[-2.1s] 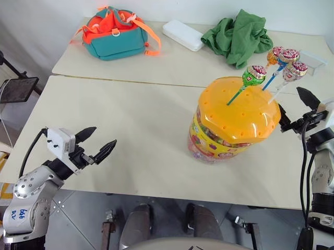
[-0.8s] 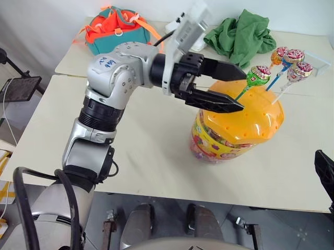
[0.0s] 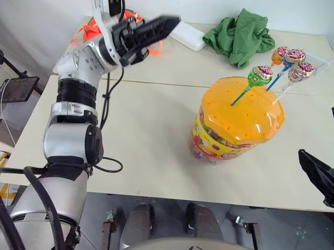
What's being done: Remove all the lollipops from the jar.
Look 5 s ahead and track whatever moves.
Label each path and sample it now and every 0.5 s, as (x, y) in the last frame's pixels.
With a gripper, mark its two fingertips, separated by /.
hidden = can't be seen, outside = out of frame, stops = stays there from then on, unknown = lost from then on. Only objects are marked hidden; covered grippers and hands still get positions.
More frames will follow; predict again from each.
green lollipop: (253, 84) (260, 84) (260, 68) (265, 59) (248, 56) (233, 57) (222, 66) (160, 103) (110, 135) (110, 144) (110, 144)
pink lollipop with white stick: (295, 81) (298, 81) (300, 76) (304, 70) (290, 71) (276, 74) (276, 75) (276, 75) (275, 76) (268, 74) (269, 74)
blue lollipop: (288, 68) (291, 68) (293, 64) (297, 59) (292, 63) (283, 66) (283, 66) (283, 67) (281, 67) (274, 65) (275, 65)
orange lollipop: (276, 63) (279, 64) (281, 61) (287, 59) (283, 62) (277, 66) (277, 66) (277, 67) (276, 67) (269, 64) (270, 64)
candy jar with orange lid: (236, 119) (239, 119) (239, 117) (240, 115) (234, 111) (229, 110) (229, 110) (229, 111) (227, 111) (223, 110) (223, 110)
left gripper: (175, 23)/(181, 19) (254, 81)/(244, 105) (259, 82)/(251, 109) (252, 74)/(247, 105) (235, 72)/(234, 101) (220, 68)/(223, 93) (218, 66)/(222, 80) (158, 102)/(161, 110) (109, 131)/(113, 136) (109, 123)/(117, 139) (126, 96)/(130, 124)
right gripper: (332, 108)/(299, 150) (331, 114)/(301, 151) (333, 117)/(302, 153) (333, 117)/(303, 153) (331, 113)/(300, 150) (328, 109)/(297, 147) (319, 110)/(290, 149) (295, 118)/(275, 163) (280, 119)/(265, 166) (289, 95)/(272, 128) (262, 91)/(252, 121)

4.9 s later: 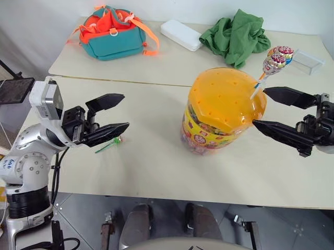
pink lollipop with white stick: (269, 74) (268, 73) (270, 73) (321, 67) (313, 142) (289, 161) (289, 161) (290, 160) (295, 163) (291, 159) (290, 158)
blue lollipop: (276, 65) (274, 64) (272, 64) (278, 68) (268, 65) (269, 65) (271, 65) (272, 66) (316, 63) (316, 135) (303, 158)
orange lollipop: (270, 65) (269, 64) (269, 64) (277, 66) (267, 64) (268, 64) (269, 65) (270, 65) (285, 72) (278, 70) (275, 68)
left gripper: (125, 96)/(129, 124) (130, 95)/(133, 124) (132, 94)/(134, 124) (138, 91)/(136, 122) (147, 104)/(143, 139) (145, 96)/(144, 128) (141, 78)/(139, 108) (140, 71)/(139, 99) (146, 76)/(145, 108) (154, 97)/(149, 131) (145, 86)/(142, 118)
right gripper: (263, 91)/(253, 121) (256, 91)/(248, 117) (243, 89)/(240, 97) (296, 70)/(294, 76) (311, 148)/(308, 151) (302, 118)/(287, 133) (283, 84)/(272, 99) (255, 76)/(250, 86) (303, 65)/(301, 69) (314, 137)/(311, 139) (313, 110)/(299, 124)

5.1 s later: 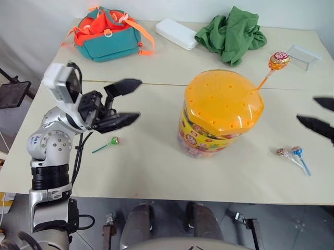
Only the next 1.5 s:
orange lollipop: (275, 68) (291, 65) (309, 60) (333, 71)
left gripper: (142, 82)/(140, 114) (140, 75)/(137, 105) (148, 75)/(145, 107) (157, 86)/(154, 121)
right gripper: (313, 98)/(296, 116) (308, 74)/(297, 89) (306, 64)/(301, 72) (317, 75)/(315, 78)

